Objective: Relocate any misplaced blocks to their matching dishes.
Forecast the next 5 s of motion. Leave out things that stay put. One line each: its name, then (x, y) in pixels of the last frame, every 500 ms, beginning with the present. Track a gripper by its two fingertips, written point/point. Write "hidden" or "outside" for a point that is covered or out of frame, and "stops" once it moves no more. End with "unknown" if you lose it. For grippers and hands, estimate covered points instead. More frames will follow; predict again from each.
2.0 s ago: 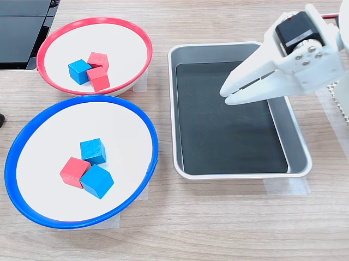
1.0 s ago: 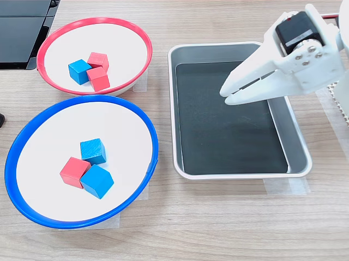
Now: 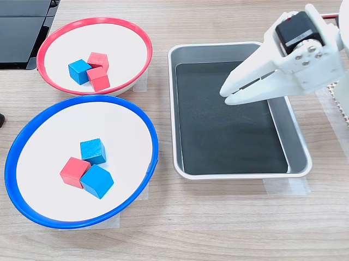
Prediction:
blue cube: (93, 151) (93, 151) (93, 151) (93, 151) (93, 151) (93, 151) (93, 151) (95, 153) (100, 154) (104, 154) (108, 155)
white robot gripper: (221, 95)/(226, 102) (221, 95)/(226, 102) (222, 86)/(228, 93) (153, 45)/(158, 50) (58, 85)/(58, 90) (31, 132)/(26, 140) (55, 153)/(42, 169) (78, 158)/(57, 184) (84, 163)/(61, 194) (85, 165)/(66, 194) (88, 162)/(72, 184)

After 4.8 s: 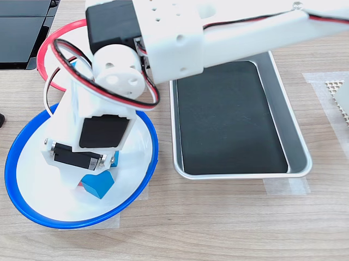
red cube: (75, 172) (82, 167) (75, 87) (110, 62) (120, 61) (115, 67) stops
blue cube: (105, 154) (112, 156) stops
white robot gripper: (85, 164)/(70, 187) (92, 158)/(76, 181) (81, 79)/(62, 97) (115, 57)/(102, 70) (125, 55)/(114, 65) (114, 39)/(102, 50) (103, 21)/(89, 33) (99, 31)/(80, 35) (95, 45)/(69, 35) (88, 61)/(55, 39) (91, 75)/(60, 52)

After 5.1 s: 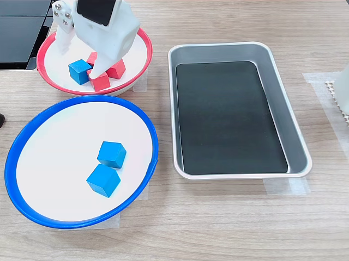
red cube: (113, 67) (113, 67) (114, 67) (116, 65) (119, 60) stops
blue cube: (80, 72) (80, 72) (80, 72) (80, 72) (81, 72) (81, 71) (81, 71) (80, 70) (81, 69) (82, 68) (74, 62)
red cube: (98, 79) (98, 79) (101, 78) (105, 75) (109, 71) stops
white robot gripper: (92, 78)/(63, 54) (88, 74)/(61, 49) (86, 83)/(58, 58) (89, 82)/(63, 56) (92, 77)/(67, 51) (93, 77)/(69, 53) (91, 79)/(70, 56) (88, 80)/(71, 59) (87, 81)/(72, 60) (87, 80)/(74, 59) (81, 74)/(65, 54)

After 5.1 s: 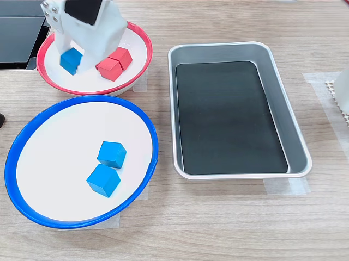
blue cube: (71, 61) (38, 85) (63, 129) (75, 157) (79, 163) (84, 164) (89, 165) stops
white robot gripper: (79, 73)/(63, 53) (55, 98)/(19, 86) (74, 127)/(46, 137) (84, 149)/(60, 168) (90, 140)/(70, 156) (97, 113)/(84, 125) (105, 87)/(98, 94) (151, 88)/(149, 95) (198, 89)/(201, 97) (226, 91)/(232, 98) (227, 93)/(233, 100)

